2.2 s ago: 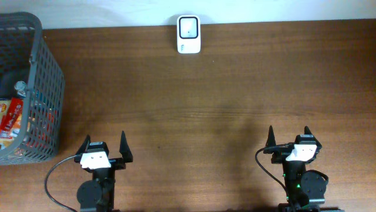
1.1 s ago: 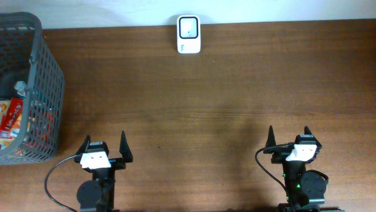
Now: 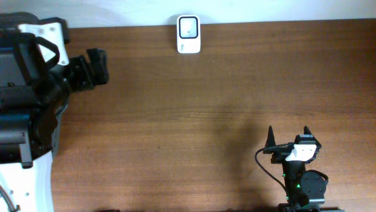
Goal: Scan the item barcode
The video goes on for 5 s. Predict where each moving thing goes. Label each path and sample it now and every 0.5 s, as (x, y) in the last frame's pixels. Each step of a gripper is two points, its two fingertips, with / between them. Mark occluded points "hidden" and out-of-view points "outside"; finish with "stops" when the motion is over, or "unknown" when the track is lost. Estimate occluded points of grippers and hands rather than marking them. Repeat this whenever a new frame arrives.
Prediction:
blue mouthwash bottle: hidden hidden (31, 95) (31, 95) (31, 95) (20, 86) (93, 32) (202, 81) hidden hidden (224, 64)
robot's left gripper: (71, 58)/(109, 53) (1, 86)/(26, 58) outside/(21, 71) (12, 100)/(25, 72) (26, 110)/(33, 85) (18, 96)/(21, 86) (54, 20)/(59, 10) (211, 74)/(221, 73) (227, 64)/(237, 64) (212, 60)/(239, 59) (94, 33)/(131, 25)

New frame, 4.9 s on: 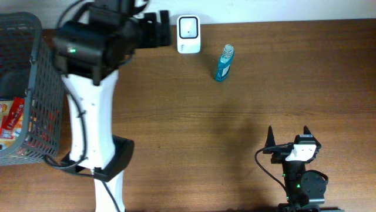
small orange tissue pack: (21, 125) (21, 125) (21, 125) (21, 125) (21, 125) (21, 125) (17, 38) (72, 57) (132, 83) (183, 105) (177, 104)
robot's left gripper: (133, 28)/(171, 25) (6, 78)/(33, 52) outside outside (2, 125)/(18, 107) (24, 130)/(29, 126) (8, 41)/(8, 41) (180, 101)/(180, 101) (158, 80)/(187, 79) (158, 81)/(187, 80) (165, 88)/(176, 88)

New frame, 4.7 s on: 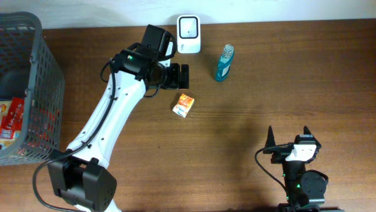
small orange tissue pack: (183, 105) (174, 103) (164, 100) (154, 106) (169, 109) (182, 118) stops
robot's left gripper: (158, 81)/(187, 80) (168, 92)/(182, 96) (167, 93)/(167, 93) (134, 105)/(154, 96) (155, 106)/(155, 106) (147, 82)/(175, 81) (111, 85)/(140, 77) (117, 85)/(145, 76) (119, 63)/(121, 62) outside/(14, 46) outside/(14, 44)
robot's right gripper: (272, 127)/(304, 127) (272, 127)/(304, 127) (272, 127)/(304, 127) (272, 127)/(304, 127) (272, 127)/(304, 127) (272, 127)/(304, 127) (243, 125)/(263, 109) (247, 106)/(272, 110) (263, 135)/(292, 139) (238, 122)/(259, 127) (251, 139)/(277, 136)

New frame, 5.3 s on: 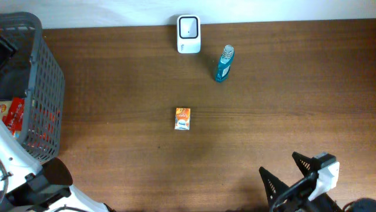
red snack bag: (20, 119) (20, 119) (20, 119) (20, 119) (20, 119) (18, 105) (32, 80) (89, 88) (146, 96) (161, 98) (161, 98)
robot's left gripper: outside/(15, 46) outside/(20, 41) outside/(21, 42) outside/(21, 42) outside (30, 119)/(39, 110) outside (161, 96)/(161, 96) (21, 21)/(53, 4) (10, 123)/(27, 103) (34, 138)/(34, 138)
robot's right gripper: (262, 167)/(292, 153) (266, 170)/(298, 155) (258, 134)/(287, 126) (255, 141)/(283, 135) stops

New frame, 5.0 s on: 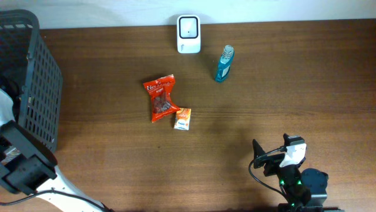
small black and red packet: hidden (55, 95) (175, 91) (199, 90) (199, 90) (199, 90) (199, 90) (201, 90) stops
yellow snack bag: (9, 122) (9, 122) (9, 122) (9, 122) (9, 122) hidden hidden (179, 77) (184, 77) stops
robot's left gripper: (35, 138)/(35, 138) (25, 42)/(25, 42) (199, 79)/(201, 79) outside/(7, 15) (1, 123)/(29, 112) (23, 128)/(23, 128) (63, 18)/(63, 18) (177, 77)/(192, 71) (76, 80)/(110, 67) (72, 96)/(106, 83) (73, 97)/(106, 84)
robot's right gripper: (256, 141)/(283, 135) (256, 141)/(283, 135) (256, 141)/(283, 135) (256, 141)/(284, 135) (256, 141)/(284, 135) (256, 141)/(284, 135) (256, 141)/(284, 135) (256, 141)/(284, 135) (256, 141)/(284, 135) (255, 139)/(279, 119) (223, 46)/(252, 45)

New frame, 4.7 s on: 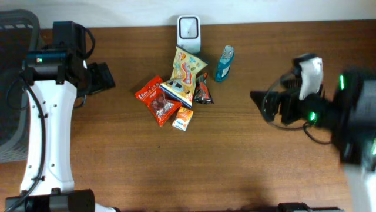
blue mouthwash bottle: (224, 64) (224, 64) (224, 64) (225, 68) (226, 85) (226, 85) (226, 85) (228, 88) (232, 93) (236, 97) (219, 73)
robot's right gripper: (252, 90)/(279, 78) (216, 42)/(240, 39) (221, 44)/(236, 48) (225, 53)/(233, 54) (226, 79)/(240, 67) (221, 58)/(247, 76) (226, 67)/(238, 75) (234, 71)/(240, 73) (232, 76)/(238, 74) (227, 91)/(253, 85) (226, 101)/(241, 100)

